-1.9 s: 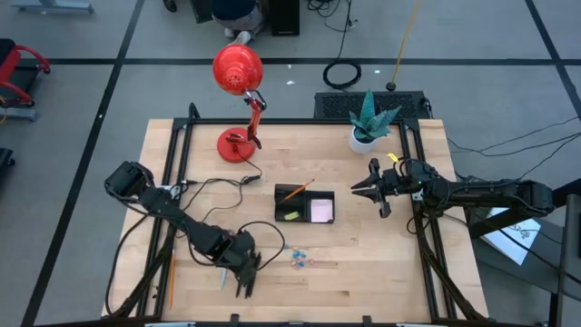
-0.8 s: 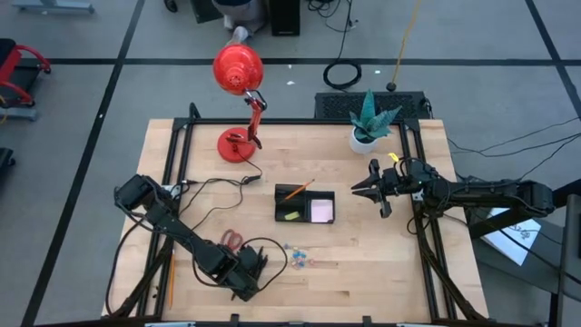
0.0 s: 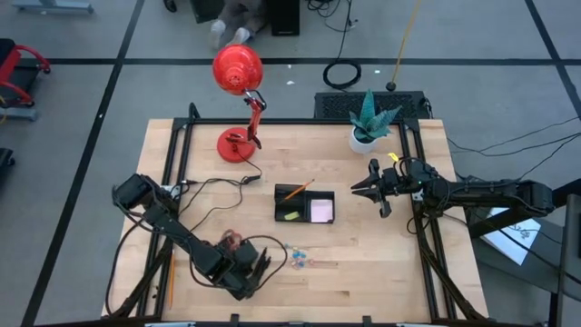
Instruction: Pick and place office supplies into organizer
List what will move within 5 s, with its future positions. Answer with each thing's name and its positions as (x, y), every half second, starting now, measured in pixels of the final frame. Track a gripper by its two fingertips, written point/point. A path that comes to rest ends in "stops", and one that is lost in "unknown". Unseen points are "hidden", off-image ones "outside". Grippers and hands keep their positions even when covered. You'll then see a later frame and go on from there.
black pen: (255, 267) (255, 267) (254, 268) (255, 267) (255, 267) (255, 267) (246, 268) (254, 267) (275, 230) (288, 200) (287, 195)
robot's left gripper: (249, 261)/(252, 266) (248, 265)/(250, 270) (256, 271)/(258, 277) (246, 267)/(250, 278) (240, 263)/(246, 278) (237, 265)/(241, 276) (242, 268)/(242, 270) (266, 261)/(267, 263) (294, 222)/(295, 224) (308, 184)/(309, 186) (297, 184)/(298, 186)

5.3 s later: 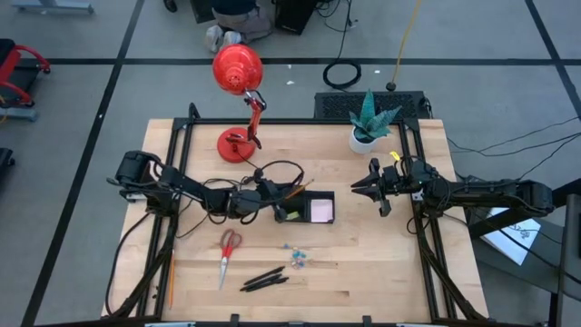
robot's left gripper: (292, 184)/(293, 186) (292, 185)/(293, 186) (294, 189)/(295, 190) (293, 183)/(294, 184) (294, 183)/(294, 185) (294, 184)/(295, 186) (293, 183)/(294, 185) (293, 182)/(295, 186) (294, 186)/(295, 191) (296, 193)/(297, 198) (265, 245)/(265, 250)

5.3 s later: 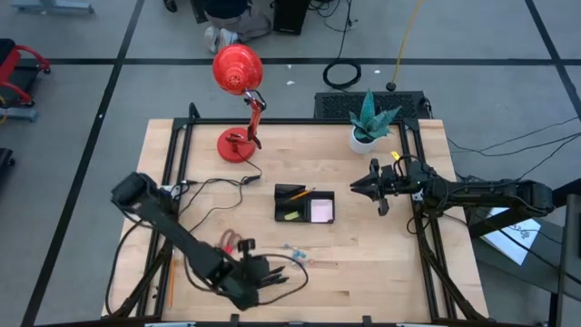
black pen: (264, 275) (264, 275) (264, 275) (266, 275) (268, 269) (268, 258) (268, 255) (269, 255) (270, 255) hidden hidden
robot's left gripper: (267, 268)/(267, 274) (262, 265)/(263, 270) (260, 272)/(260, 278) (263, 275)/(264, 280) (263, 262)/(264, 266) (259, 248)/(261, 252) (268, 252)/(269, 257) (270, 249)/(272, 257) (265, 246)/(267, 256) (269, 249)/(269, 256) (274, 249)/(274, 251)

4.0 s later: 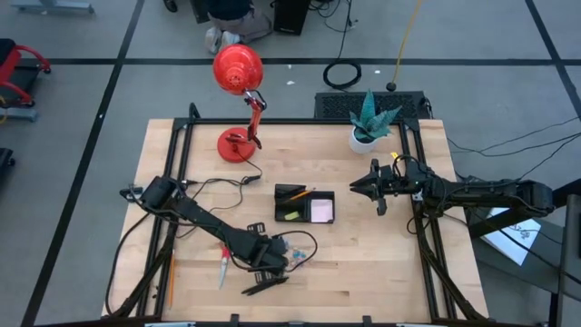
black pen: (270, 255) hidden hidden (290, 216) (295, 203) (298, 190) (291, 191) stops
robot's left gripper: (265, 246)/(267, 256) (269, 249)/(269, 256) (274, 249)/(274, 251) (290, 230)/(290, 232) (308, 192)/(309, 194) (299, 188)/(300, 190) (291, 185)/(292, 187) stops

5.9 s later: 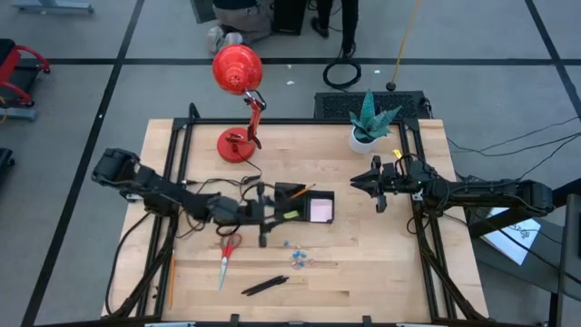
black pen: (261, 284) (261, 284) (261, 284) (261, 284) (261, 284) (261, 284) (256, 287) (250, 284) (243, 276) (244, 271) (249, 271)
black pen: (268, 286) (268, 286) (268, 286) (268, 286) (268, 286) (271, 290) (274, 283) (272, 273) (269, 267) stops
robot's left gripper: (292, 206)/(293, 218) (275, 256)/(274, 268) (271, 281)/(270, 294) (268, 289)/(268, 301) (265, 302)/(265, 313) (265, 301)/(265, 311) (270, 287)/(270, 297) (270, 276)/(269, 286) (261, 257)/(260, 268) (262, 253)/(262, 260) (264, 249)/(263, 261)

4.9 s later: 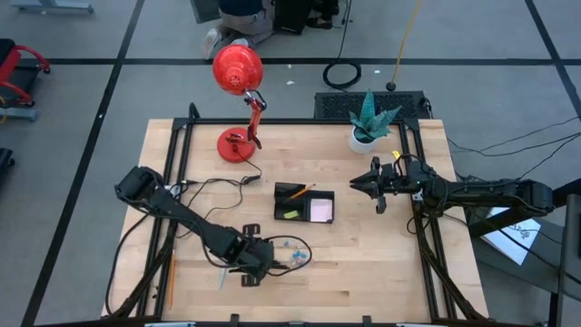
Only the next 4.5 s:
black pen: (250, 271) (249, 273) (251, 276) (252, 276) (252, 276) (253, 278) (267, 263) (294, 223) (295, 203) (290, 188)
robot's left gripper: (264, 251)/(263, 262) (266, 251)/(265, 262) (264, 253)/(263, 264) (257, 254)/(256, 264) (260, 261)/(260, 261) (267, 262)/(267, 263) (281, 261)/(281, 261) (313, 227)/(313, 228) (312, 193)/(312, 195) (303, 187)/(303, 188)

